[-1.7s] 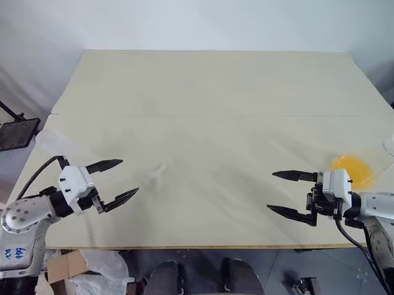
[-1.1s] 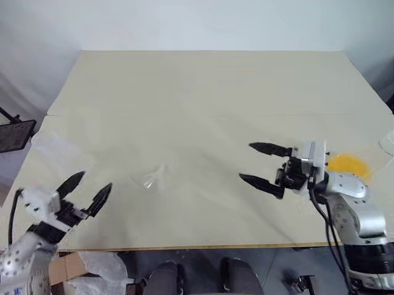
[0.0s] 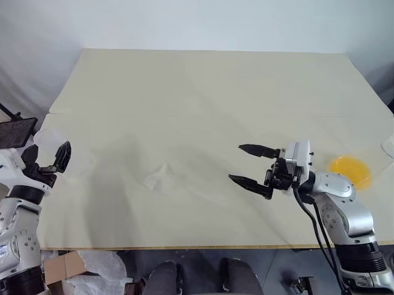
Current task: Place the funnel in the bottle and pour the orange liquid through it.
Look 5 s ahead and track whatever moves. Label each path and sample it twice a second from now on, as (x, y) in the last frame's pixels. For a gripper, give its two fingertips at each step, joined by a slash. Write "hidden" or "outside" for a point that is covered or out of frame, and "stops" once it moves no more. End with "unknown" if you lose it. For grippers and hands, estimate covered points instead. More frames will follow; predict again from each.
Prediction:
translucent plastic bottle: (68, 155) (130, 149) (193, 143) (226, 148) (233, 149) stops
clear funnel: (154, 176) (154, 176) (154, 176) (154, 176) (154, 176) (154, 176) (154, 176) (154, 176) (155, 175) (162, 165) (189, 137)
left gripper: (37, 144)/(68, 141) (113, 132)/(135, 139) (189, 120)/(202, 137) (230, 126)/(239, 148) (228, 125)/(235, 150) (187, 141)/(198, 165) (131, 170)/(147, 189) (114, 180)/(132, 196) (149, 165)/(161, 176) (155, 161)/(159, 162) (180, 133)/(182, 135)
right gripper: (238, 146)/(228, 175) (263, 155)/(248, 182) (289, 165)/(268, 189) (309, 182)/(281, 203) (305, 178)/(277, 199) (282, 173)/(260, 198) (249, 171)/(238, 203) (236, 170)/(230, 205) (250, 172)/(241, 204) (255, 166)/(242, 197) (271, 148)/(249, 174)

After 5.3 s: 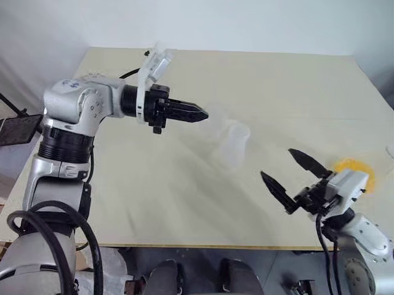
clear funnel: (214, 119) (225, 128) (230, 128) (234, 127) (243, 123) stops
left gripper: (207, 114)/(209, 116) (219, 122)/(221, 125) (223, 121)/(225, 123) (227, 119)/(228, 121) (235, 115)/(239, 119) (234, 97)/(245, 113) (206, 96)/(212, 122) (178, 137)/(185, 163) (177, 146)/(184, 172) (178, 145)/(186, 172) (178, 145)/(187, 173)
right gripper: (288, 149)/(260, 171) (309, 163)/(279, 182) (306, 164)/(276, 183) (303, 165)/(273, 183) (303, 159)/(271, 178) (304, 156)/(271, 174) (326, 157)/(295, 173) (383, 176)/(360, 188) (393, 154)/(389, 163) (393, 138)/(381, 145) (393, 131)/(373, 137)

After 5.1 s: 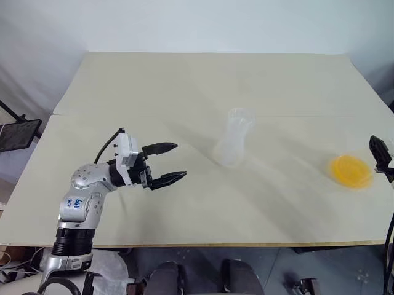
clear glass flask: (366, 163) (365, 160) (311, 117) (299, 108) (298, 96) (297, 86) (296, 82) (296, 79) (297, 77) stops
left gripper: (178, 145)/(187, 173) (179, 142)/(188, 170) (185, 138)/(195, 165) (189, 135)/(201, 161) (196, 134)/(209, 160) (201, 133)/(215, 159) (202, 134)/(216, 160) (203, 133)/(217, 159) (204, 133)/(219, 158) stops
right gripper: (393, 130)/(372, 136) (392, 130)/(376, 131) (323, 90)/(297, 98) (292, 95)/(278, 95) (272, 101)/(272, 87) (256, 106)/(267, 80) (255, 108)/(262, 81) (255, 109)/(261, 81) stops

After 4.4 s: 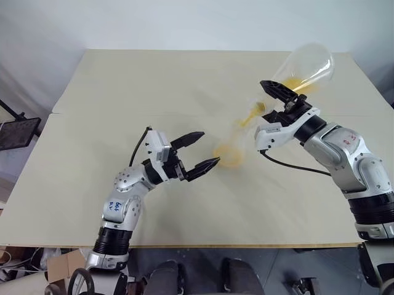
clear glass flask: (297, 76) (296, 75) (296, 74) (296, 73) (299, 70) stops
left gripper: (205, 133)/(220, 158) (204, 131)/(220, 157) (203, 130)/(220, 156) (203, 130)/(220, 155) (204, 130)/(220, 155) (204, 130)/(221, 155) (205, 129)/(222, 154) (205, 129)/(222, 153) (206, 129)/(224, 153) (208, 129)/(226, 153) (209, 130)/(227, 154)

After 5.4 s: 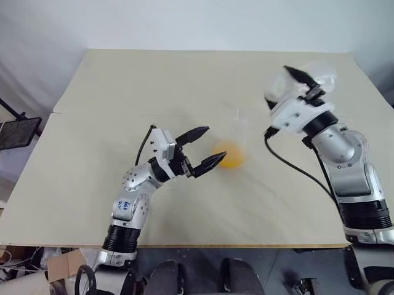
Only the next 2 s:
clear glass flask: (305, 84) (368, 128) (379, 157) stops
left gripper: (209, 127)/(227, 152) (213, 128)/(228, 154) (214, 128)/(229, 154) (211, 129)/(225, 156) (205, 132)/(218, 159)
right gripper: (265, 95)/(284, 66) (392, 100)/(371, 100) (393, 127)/(390, 127) outside outside

